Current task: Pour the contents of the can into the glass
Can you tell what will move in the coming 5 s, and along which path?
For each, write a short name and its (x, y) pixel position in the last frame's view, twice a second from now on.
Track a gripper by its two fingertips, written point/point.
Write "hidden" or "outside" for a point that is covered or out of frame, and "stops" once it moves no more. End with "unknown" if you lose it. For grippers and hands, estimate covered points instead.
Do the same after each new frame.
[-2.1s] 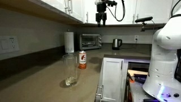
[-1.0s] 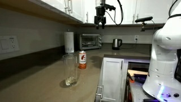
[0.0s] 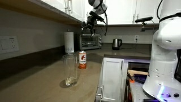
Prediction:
gripper: (91, 38)/(83, 34) (89, 39)/(81, 34) (90, 42)/(81, 37) (90, 43)/(81, 38) (91, 44)/(83, 38) (89, 48)/(80, 44) (88, 49)/(79, 46) (89, 51)/(79, 48) (89, 53)/(80, 50) (87, 52)/(78, 49) (87, 52)/(77, 51)

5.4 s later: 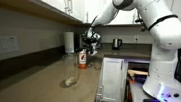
white and orange drink can: (83, 60) (83, 60) (83, 60) (83, 60) (83, 60) (83, 60) (83, 60) (83, 60) (83, 56) (83, 53) (82, 49)
gripper: (87, 54)/(77, 53) (87, 55)/(76, 54) (86, 55)/(76, 54) (86, 55)/(76, 54) (85, 57)/(77, 56) (84, 57)/(78, 56) (84, 57)/(78, 56) (83, 58)/(77, 57) (83, 55)/(77, 54) (85, 49)/(78, 48) (81, 46)/(75, 45)

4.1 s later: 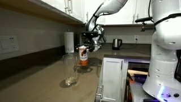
white and orange drink can: (83, 56) (83, 52) (82, 48) (82, 48) (83, 48) (83, 48) (83, 48) (84, 48) (85, 45) (84, 43) (82, 40)
gripper: (84, 53)/(77, 53) (84, 48)/(78, 47) (81, 46)/(75, 46) (82, 48)/(75, 47) (82, 48)/(75, 48) (82, 48)/(75, 48) (82, 48)/(75, 48) (83, 49)/(76, 48) (84, 47)/(78, 48) (85, 43)/(78, 44) (83, 41)/(75, 42)

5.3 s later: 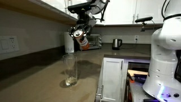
white and orange drink can: (81, 40) (78, 40) (79, 39) (79, 37) (80, 35) stops
gripper: (82, 41)/(74, 42) (78, 43)/(71, 44) (79, 46)/(72, 47) (80, 43)/(73, 45) (81, 41)/(74, 43) (80, 40)/(74, 42) (80, 41)/(74, 43) stops

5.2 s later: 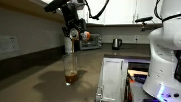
white and orange drink can: (79, 35) (80, 34) (78, 33) (78, 33) (78, 33) (78, 32) (78, 32) (76, 33) (73, 34) (73, 35) (75, 35)
gripper: (81, 42)/(75, 44) (82, 41)/(75, 43) (80, 40)/(73, 42) (80, 40)/(73, 42) (80, 40)/(73, 42) (80, 39)/(73, 41) (80, 39)/(73, 41) (79, 40)/(72, 42) (75, 43)/(67, 44) (76, 43)/(69, 45) (77, 43)/(71, 45)

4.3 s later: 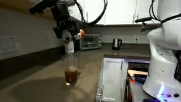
white and orange drink can: (73, 35) (74, 35) (76, 35) (77, 35) (75, 34) (74, 33) (72, 33) (73, 33) (74, 33) (74, 31) (76, 32)
gripper: (75, 43)/(68, 45) (77, 43)/(70, 45) (78, 43)/(72, 45) (80, 43)/(73, 44) (78, 43)/(72, 44) (77, 41)/(70, 43) (75, 42)/(69, 43) (77, 42)/(71, 44) (77, 42)/(71, 43) (77, 39)/(70, 41) (76, 40)/(69, 40)

